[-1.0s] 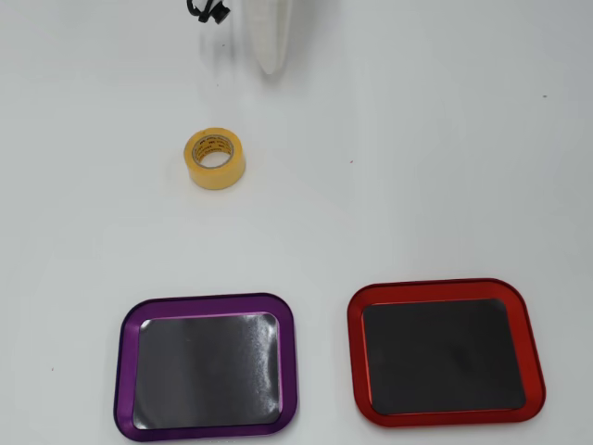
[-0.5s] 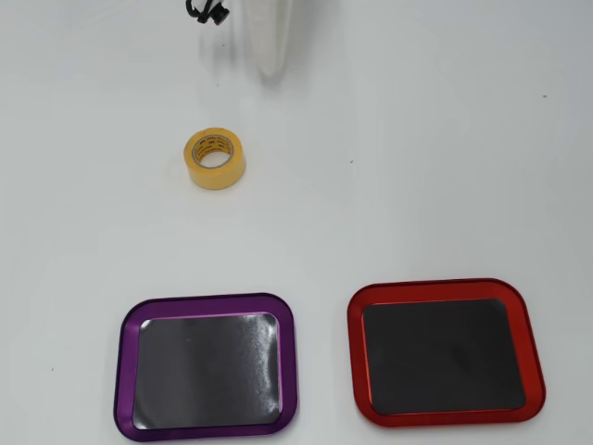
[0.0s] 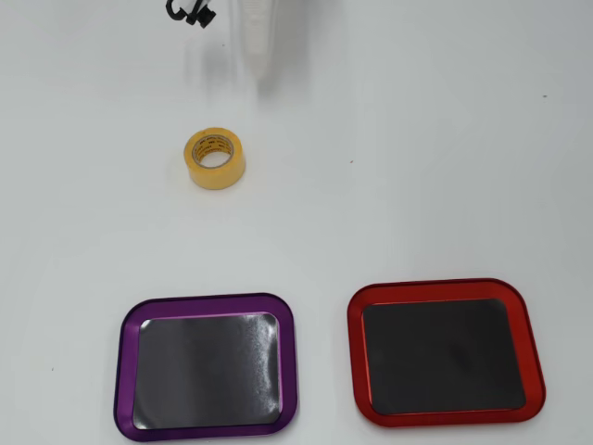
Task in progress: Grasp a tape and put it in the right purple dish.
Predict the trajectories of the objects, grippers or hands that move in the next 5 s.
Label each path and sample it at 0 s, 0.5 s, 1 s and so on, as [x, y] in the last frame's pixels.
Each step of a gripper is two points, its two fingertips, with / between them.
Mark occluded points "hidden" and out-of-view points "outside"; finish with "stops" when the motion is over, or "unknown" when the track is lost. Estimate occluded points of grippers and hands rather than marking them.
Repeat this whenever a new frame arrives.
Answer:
yellow tape roll: [214, 159] [214, 159] [214, 159] [214, 159] [215, 158] [219, 149] [249, 111] [318, 89] [280, 224] [193, 279] [172, 316]
gripper: [249, 64]/[249, 64] [240, 59]/[238, 66] [234, 107]/[232, 125] [211, 119]/[205, 136] [217, 124]/[212, 142] [228, 133]/[225, 152] [237, 108]/[237, 108] [314, 111]/[315, 111] [291, 236]/[291, 236] [202, 268]/[202, 268] [181, 293]/[181, 293]

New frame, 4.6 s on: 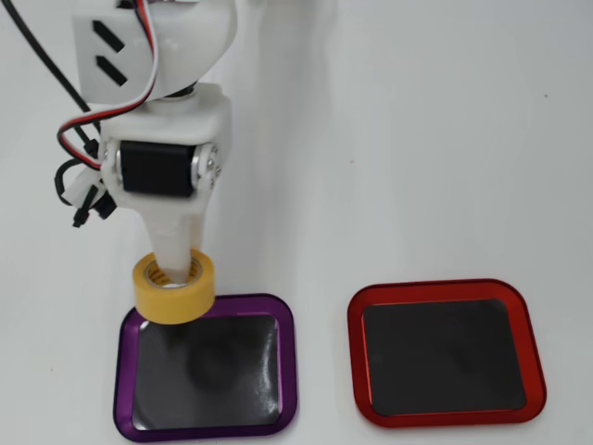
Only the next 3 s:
yellow tape roll: [173, 286] [172, 324] [170, 358] [167, 372] stops
gripper: [180, 276]/[179, 277] [180, 293]/[180, 293] [193, 270]/[188, 287] [162, 141]/[152, 155] outside [245, 21]/[241, 26] [260, 85]/[257, 89]

